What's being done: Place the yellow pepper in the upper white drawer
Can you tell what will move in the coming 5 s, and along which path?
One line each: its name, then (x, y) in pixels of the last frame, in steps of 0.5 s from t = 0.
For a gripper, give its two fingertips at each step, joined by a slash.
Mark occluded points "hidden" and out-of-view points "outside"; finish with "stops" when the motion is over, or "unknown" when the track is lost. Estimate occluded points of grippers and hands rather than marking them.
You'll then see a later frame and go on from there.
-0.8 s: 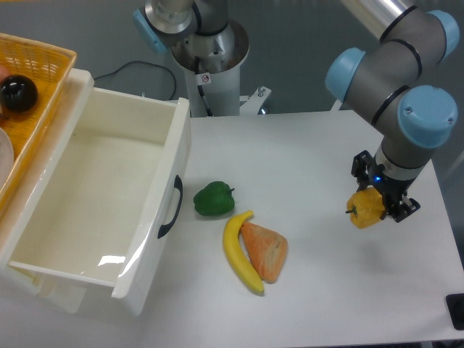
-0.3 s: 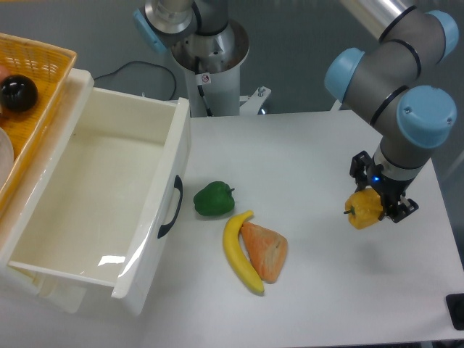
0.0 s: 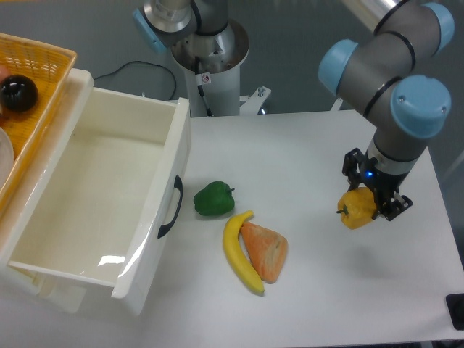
yellow bell pepper: (357, 208) (337, 196) (293, 198) (237, 197) (183, 190) (140, 190) (109, 189) (102, 190) (94, 192) (93, 195) (103, 206)
gripper: (368, 211)/(356, 198) (348, 197)/(335, 186) (302, 199)/(288, 188) (248, 199)/(232, 187) (197, 189)/(179, 179) (147, 191)/(129, 180) (122, 190)/(105, 178) (110, 187)/(94, 175) (105, 190)/(89, 178) (104, 197)/(89, 185) (110, 199)/(89, 183)

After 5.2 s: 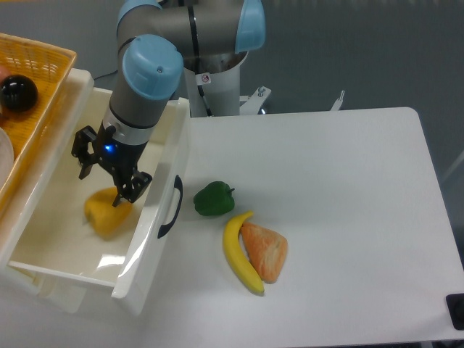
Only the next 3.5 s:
yellow bell pepper: (108, 211) (106, 228) (109, 226) stops
gripper: (115, 201)/(86, 178) (115, 202)/(83, 175) (132, 205)/(92, 175) (169, 208)/(125, 181) (228, 203)/(180, 181) (282, 196)/(235, 178) (299, 193)/(261, 171) (308, 199)/(279, 172)

